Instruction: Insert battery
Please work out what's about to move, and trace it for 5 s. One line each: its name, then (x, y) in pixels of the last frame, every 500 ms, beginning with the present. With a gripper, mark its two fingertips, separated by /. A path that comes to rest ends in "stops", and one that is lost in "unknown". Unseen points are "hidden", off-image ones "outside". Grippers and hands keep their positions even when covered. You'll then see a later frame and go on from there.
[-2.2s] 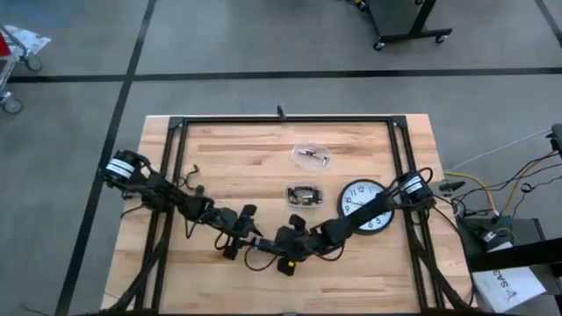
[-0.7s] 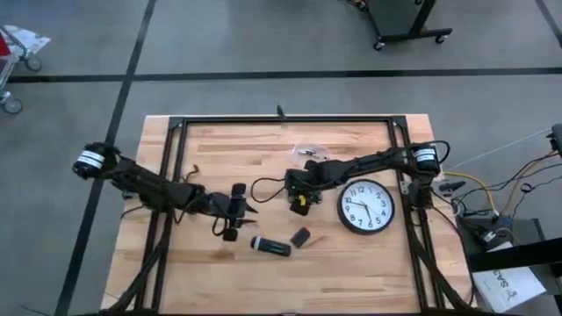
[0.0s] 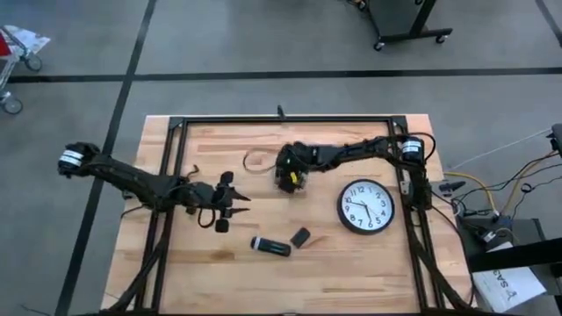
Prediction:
clear tub full of batteries: (292, 179) (288, 157) stops
clear tub with few batteries: (311, 157) (311, 157) (311, 157) (310, 166) (310, 176) (309, 183) stops
left gripper: (251, 200)/(250, 209) (257, 186)/(258, 196) (257, 188)/(257, 196) stops
right gripper: (280, 180)/(283, 183) (280, 159)/(284, 163) (298, 151)/(301, 156) (300, 160)/(303, 165) (299, 174)/(301, 178) (297, 181)/(300, 186) (297, 180)/(301, 186) (296, 179)/(302, 185) (298, 180)/(303, 186) stops

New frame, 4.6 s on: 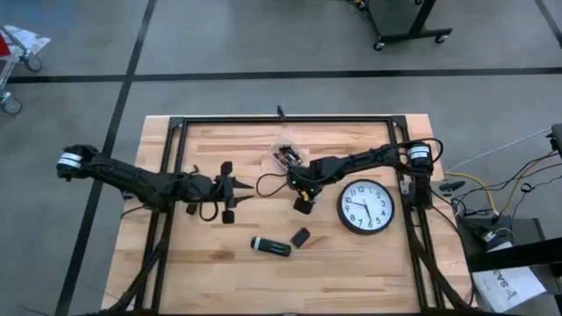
left gripper: (255, 187)/(255, 196) (253, 187)/(253, 196) (252, 187)/(252, 196) (251, 192)/(251, 201) (251, 198)/(250, 207) (253, 206)/(251, 215) (257, 217)/(255, 225) (262, 228)/(259, 236) (264, 233)/(260, 241) stops
right gripper: (300, 182)/(304, 187) (302, 182)/(304, 187) (303, 182)/(305, 186) (293, 208)/(294, 212) (282, 234)/(284, 239) (279, 245)/(280, 249) (280, 244)/(281, 249) (281, 244)/(282, 249) (280, 243)/(281, 249) (290, 206)/(293, 212) (297, 180)/(302, 186)

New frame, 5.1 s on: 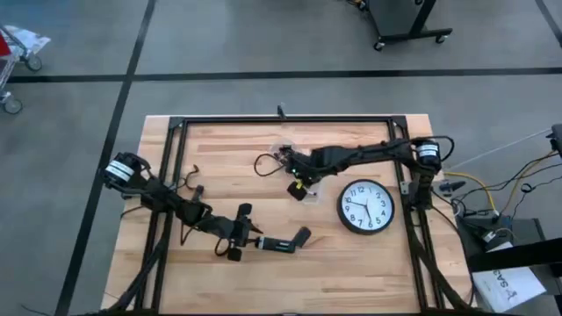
left gripper: (264, 233)/(260, 241) (264, 233)/(260, 241) (264, 233)/(260, 241) (264, 233)/(260, 241) (264, 233)/(260, 241) (264, 233)/(260, 241) (265, 233)/(261, 241) (265, 233)/(261, 241) (264, 233)/(261, 241) (258, 234)/(256, 239) (252, 240)/(250, 244)
right gripper: (298, 176)/(304, 182) (302, 181)/(309, 185) (302, 181)/(309, 185) (302, 182)/(309, 186) (302, 183)/(308, 186) (303, 183)/(308, 186) (304, 183)/(307, 186) (301, 183)/(304, 187) (293, 194)/(295, 198) (278, 235)/(279, 239) (281, 242)/(282, 246)

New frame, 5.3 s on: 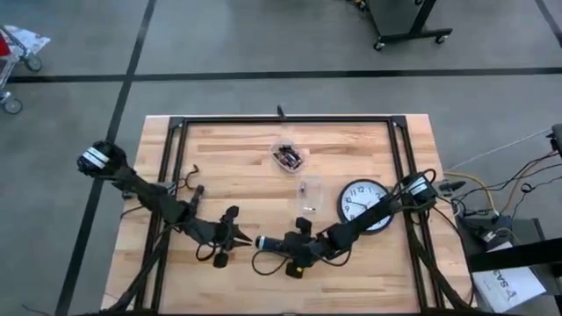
left gripper: (253, 241)/(251, 245) (268, 242)/(267, 246) (284, 243)/(282, 248) (284, 243)/(283, 248) (271, 230)/(270, 238) (269, 208)/(268, 217) (267, 186)/(267, 195) (267, 173)/(267, 183) (266, 194)/(264, 208) (262, 214)/(257, 231) (263, 228)/(257, 246)
right gripper: (282, 242)/(283, 246) (282, 242)/(283, 246) (282, 242)/(283, 247) (285, 241)/(286, 248) (286, 231)/(287, 237) (288, 217)/(289, 224) (289, 204)/(290, 210) (292, 203)/(293, 209) (292, 227)/(294, 233) (298, 242)/(300, 247) (298, 244)/(300, 250)

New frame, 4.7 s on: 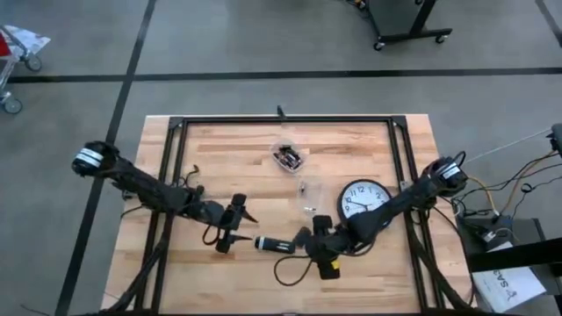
clear tub with few batteries: (310, 195) (310, 195) (310, 195) (310, 195) (310, 195) (310, 195) (311, 193) (313, 185) (315, 179) stops
black remote with white band: (275, 245) (275, 245) (275, 245) (260, 224) (257, 207) (257, 199) (260, 198) stops
small battery: (283, 247) (283, 247) (283, 247) (268, 225) (265, 207) (265, 198) (268, 197) stops
left gripper: (259, 222)/(253, 239) (265, 232)/(260, 251) (268, 237)/(264, 250) (254, 218)/(252, 230) (249, 202)/(250, 214) (249, 194)/(251, 207) (251, 194)/(254, 206) (252, 194)/(255, 206) (251, 198)/(255, 209) (252, 196)/(256, 208) (256, 197)/(260, 209)
right gripper: (302, 245)/(304, 250) (296, 244)/(297, 249) (294, 243)/(295, 249) (290, 234)/(292, 240) (288, 222)/(289, 228) (293, 214)/(296, 219) (303, 209)/(307, 213) (307, 196)/(311, 200) (309, 204)/(314, 209) (301, 213)/(310, 221) (294, 223)/(307, 237)

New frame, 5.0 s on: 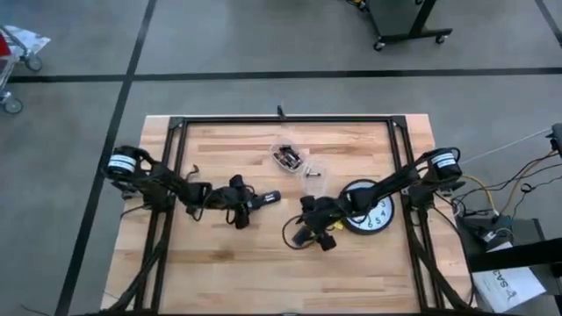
black battery cover: (302, 236) (302, 236) (302, 236) (302, 236) (302, 236) (306, 239) (307, 240) (307, 240) (305, 237) (292, 224) (278, 211)
left gripper: (256, 197)/(260, 209) (256, 202)/(256, 214) (255, 202)/(256, 214) (260, 199)/(259, 214) (265, 193)/(262, 211) (267, 192)/(264, 210) (264, 195)/(262, 211) (260, 200)/(257, 214) (257, 202)/(257, 215) (251, 203)/(252, 216) (246, 204)/(247, 217)
right gripper: (294, 223)/(307, 237) (292, 228)/(306, 243) (294, 230)/(306, 243) (294, 231)/(306, 243) (296, 231)/(307, 242) (302, 233)/(310, 245) (303, 234)/(310, 246) (302, 234)/(309, 247) (300, 232)/(306, 244) (287, 218)/(292, 230) (275, 205)/(279, 217)

